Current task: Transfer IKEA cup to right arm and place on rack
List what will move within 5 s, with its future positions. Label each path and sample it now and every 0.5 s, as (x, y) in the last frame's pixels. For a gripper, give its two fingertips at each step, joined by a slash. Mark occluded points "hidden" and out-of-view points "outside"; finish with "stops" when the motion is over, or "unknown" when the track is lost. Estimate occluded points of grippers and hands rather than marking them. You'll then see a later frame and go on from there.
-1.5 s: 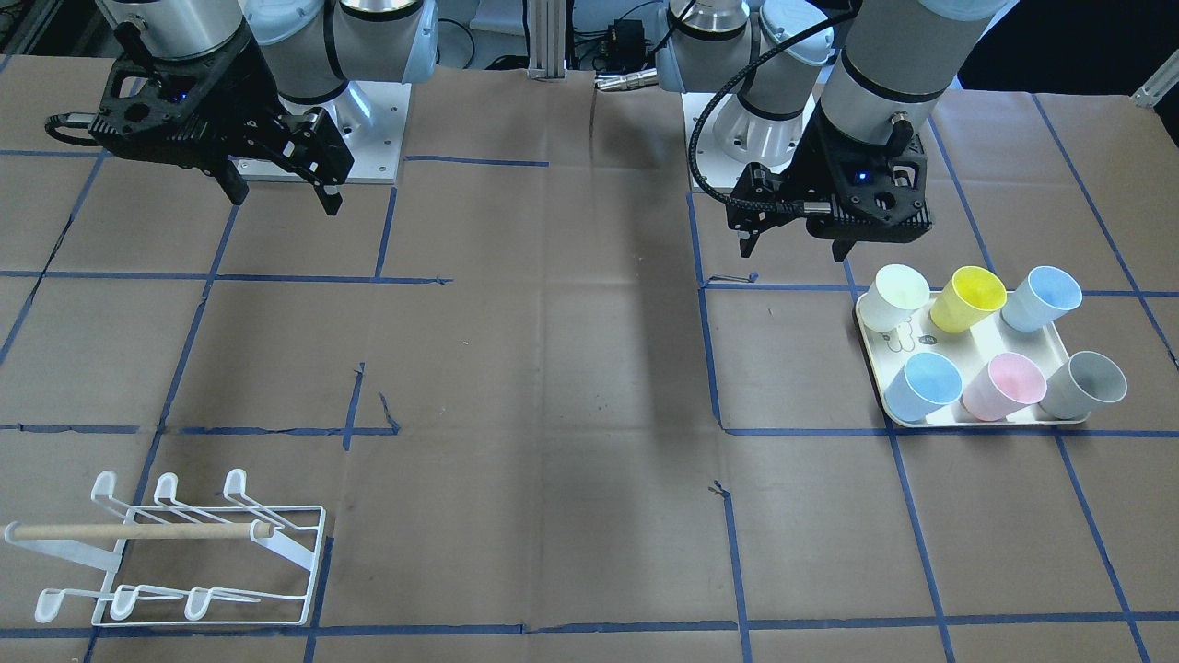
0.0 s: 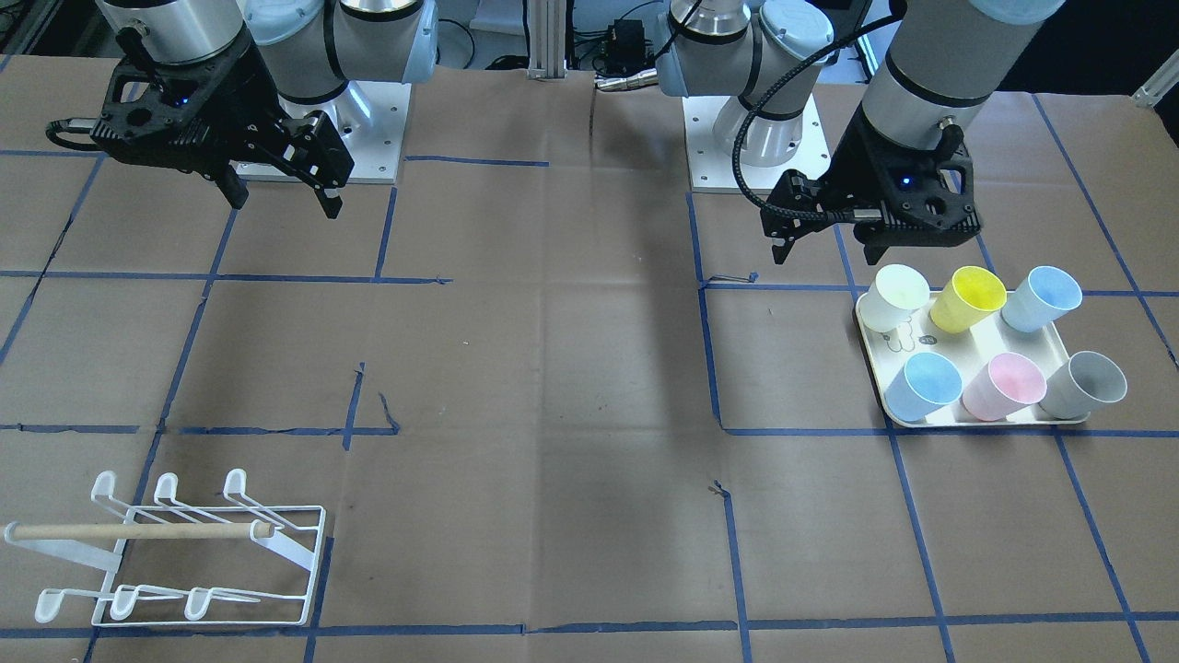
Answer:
light blue cup: (923, 385) (923, 385) (923, 385) (923, 385) (923, 385) (923, 385) (923, 385) (923, 385) (928, 387) (964, 392) (973, 414)
robot's left gripper: (862, 259)/(779, 259) (894, 266)/(811, 266) (997, 291)/(917, 289) (1028, 317)/(955, 317) (983, 351)/(917, 355) (949, 370)/(886, 373) (938, 372)/(876, 372) (935, 379)/(880, 378) (912, 381)/(905, 381) (942, 380)/(940, 380) (1007, 365)/(1005, 365)

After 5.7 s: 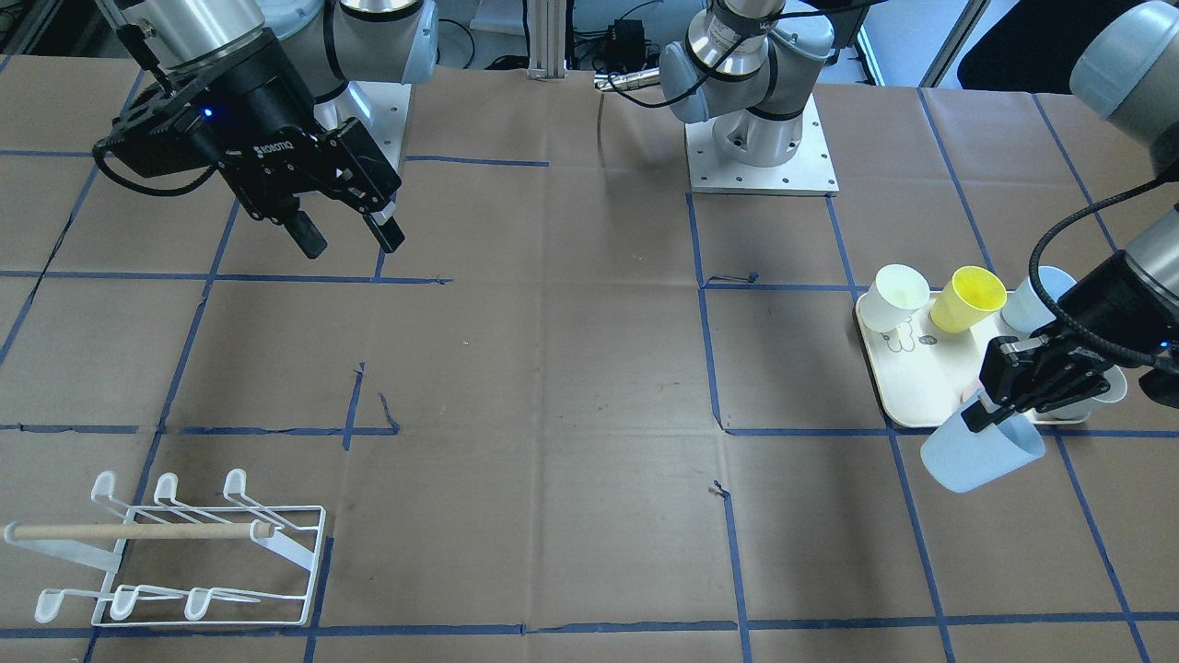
light blue cup: (982, 448) (933, 510) (844, 501) (722, 430) (635, 387) (589, 362) (570, 348) (556, 337) stops
robot's left gripper: (971, 426)/(970, 425) (939, 487)/(938, 486) (826, 456)/(824, 454) (715, 379)/(713, 377) (618, 331)/(617, 329) (579, 314)/(578, 312) (561, 298)/(560, 296) stops
robot's right gripper: (395, 248)/(326, 254) (442, 257)/(400, 279) (436, 230)/(427, 261) (425, 222)/(445, 249) (451, 250)/(467, 267) (470, 279)/(480, 293) (486, 296)/(486, 313) (503, 320)/(499, 331) (522, 327)/(515, 336) (536, 340)/(528, 346) (543, 348)/(534, 352)

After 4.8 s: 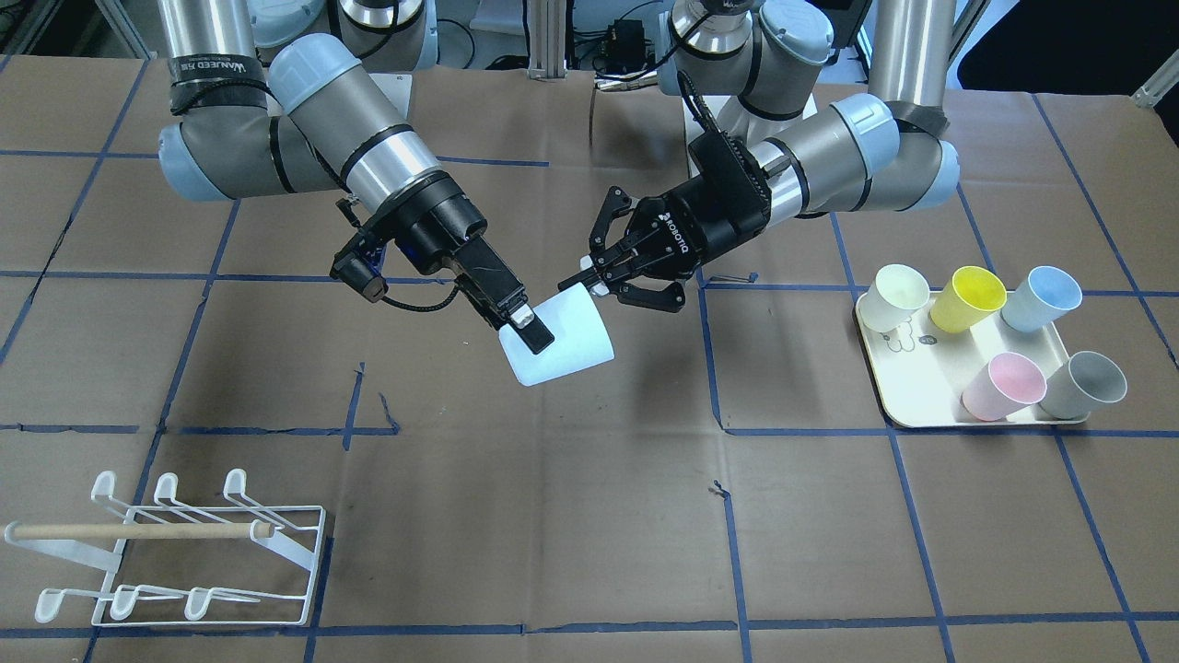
light blue cup: (556, 337) (558, 338) (560, 339) (556, 342) (541, 351) (461, 397) (347, 465) (245, 528) (179, 576) (153, 599) (167, 595)
robot's left gripper: (561, 296)/(560, 294) (562, 298)/(561, 296) (563, 298)/(561, 296) (578, 317)/(556, 280) (643, 348)/(589, 269) (781, 412)/(709, 347) (859, 448)/(773, 417) (874, 354)/(785, 345) (869, 264)/(784, 259) (920, 257)/(839, 256) (984, 249)/(913, 252)
robot's right gripper: (543, 346)/(534, 351) (543, 353)/(537, 355) (545, 354)/(540, 355) (545, 353)/(540, 355) (531, 365)/(526, 369) (463, 395)/(450, 407) (364, 450)/(326, 467) (252, 530)/(186, 541) (189, 588)/(108, 596) (172, 613)/(91, 620) (187, 608)/(109, 614)

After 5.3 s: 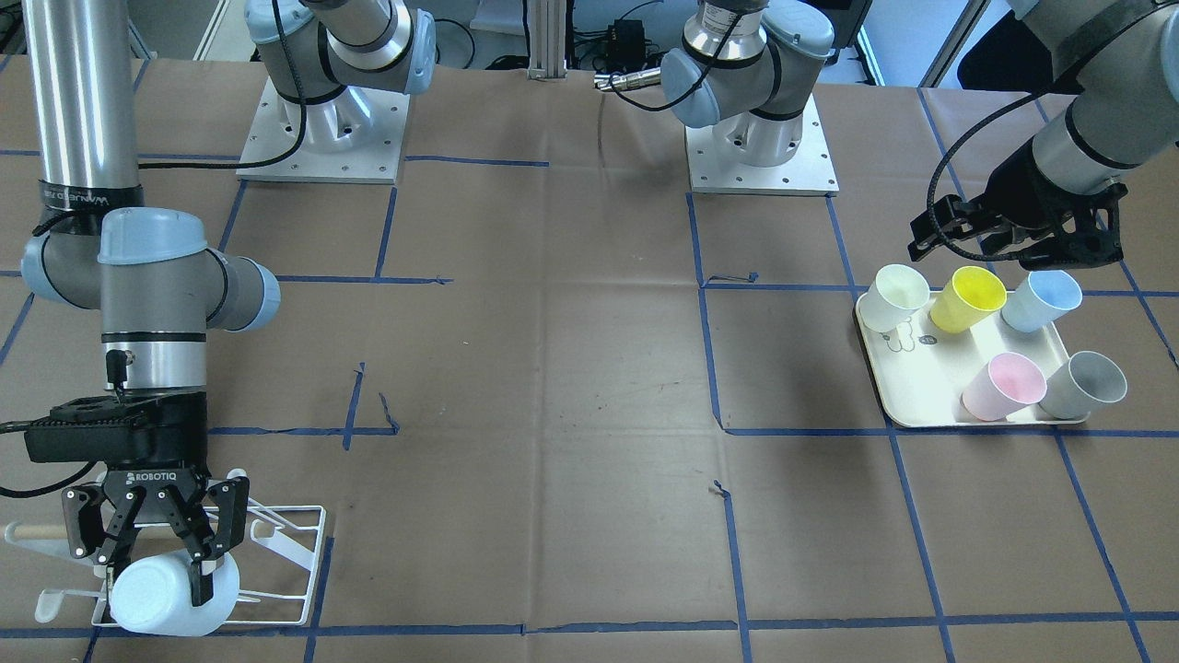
light blue cup: (175, 593) (206, 603) (221, 608) stops
white cup: (895, 296) (895, 296) (895, 296) (895, 297) (895, 297) (895, 298) (917, 303) (948, 311) (1000, 321) (1017, 385) (1023, 462)
robot's left gripper: (980, 251)/(914, 255) (954, 251)/(893, 253) (930, 264)/(871, 266) (909, 285)/(851, 285) (907, 285)/(851, 285) (889, 288)/(861, 288) (880, 289)/(878, 289) (915, 297)/(913, 297) (976, 301)/(974, 301) (1032, 349)/(1030, 348) (1017, 429)/(1014, 428)
robot's right gripper: (196, 602)/(122, 606) (214, 593)/(120, 594) (200, 588)/(100, 590) (185, 546)/(74, 557) (261, 461)/(180, 490) (349, 394)/(308, 428) (406, 348)/(405, 390) (402, 355)/(425, 392) stops

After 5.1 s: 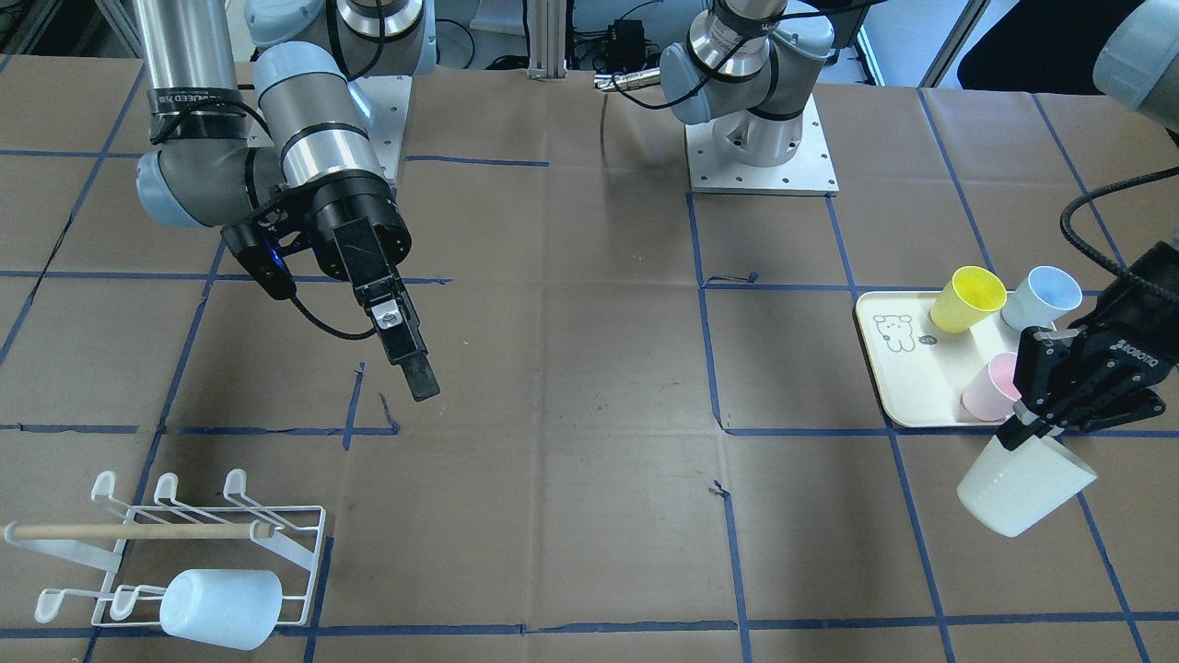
white cup: (1024, 483) (886, 479) (757, 464) (657, 412) (619, 391) (600, 381) (581, 370) stops
robot's left gripper: (1004, 443)/(1002, 442) (881, 453)/(879, 451) (746, 419)/(744, 417) (645, 369)/(644, 367) (602, 346)/(601, 344) (580, 335)/(579, 333) stops
robot's right gripper: (404, 358)/(427, 392) (406, 360)/(428, 394) (406, 361)/(428, 394) (407, 362)/(428, 394) (411, 374)/(431, 399) (436, 391)/(452, 400) (483, 380)/(496, 384) (516, 367)/(524, 373) (535, 367)/(541, 372) (552, 378)/(555, 381) (558, 387)/(560, 388)

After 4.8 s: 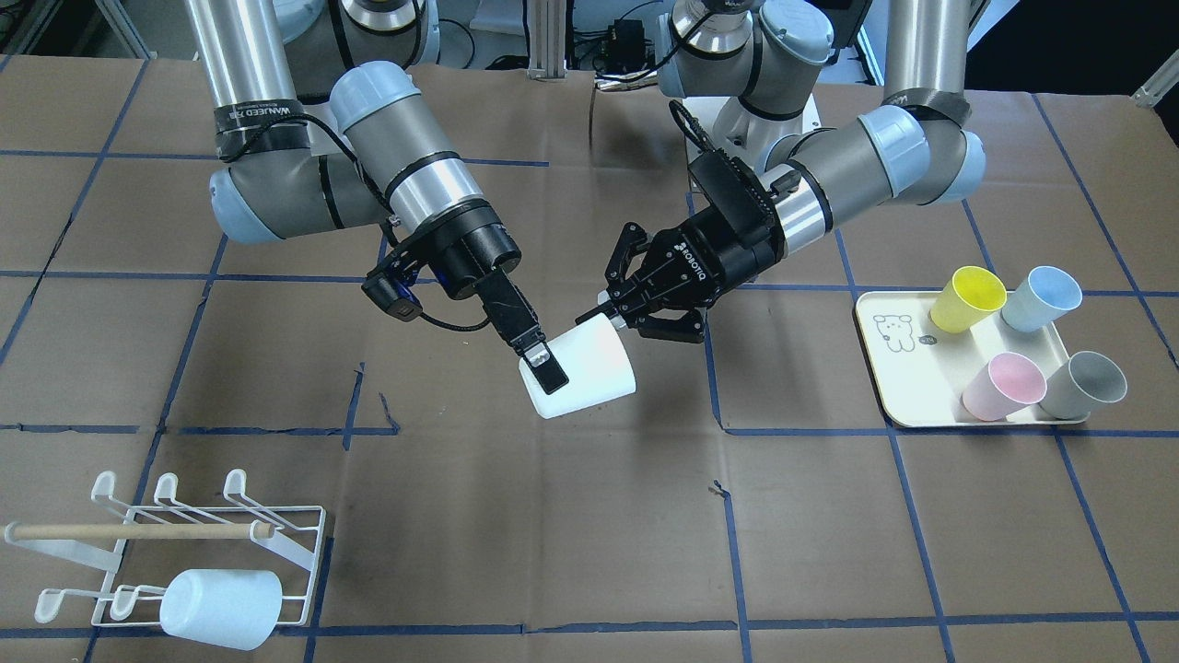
white cup: (578, 368) (580, 367) (580, 366) (580, 366) (580, 365) (518, 396) (407, 446) (251, 491) (154, 531) (85, 569) (18, 606)
robot's left gripper: (580, 332)/(579, 330) (580, 331)/(579, 329) (581, 330)/(578, 326) (599, 352)/(570, 301) (647, 366)/(596, 289) (772, 404)/(701, 332) (866, 454)/(777, 406) (925, 467)/(828, 435) (941, 408)/(846, 395) (885, 327)/(795, 326) (870, 299)/(783, 299)
robot's right gripper: (556, 386)/(559, 387) (562, 389)/(563, 390) (565, 389)/(565, 391) (565, 388)/(565, 390) (565, 387)/(565, 389) (537, 404)/(533, 411) (403, 461)/(385, 474) (256, 505)/(204, 519) (118, 551)/(50, 558) (24, 619)/outside (14, 630)/outside

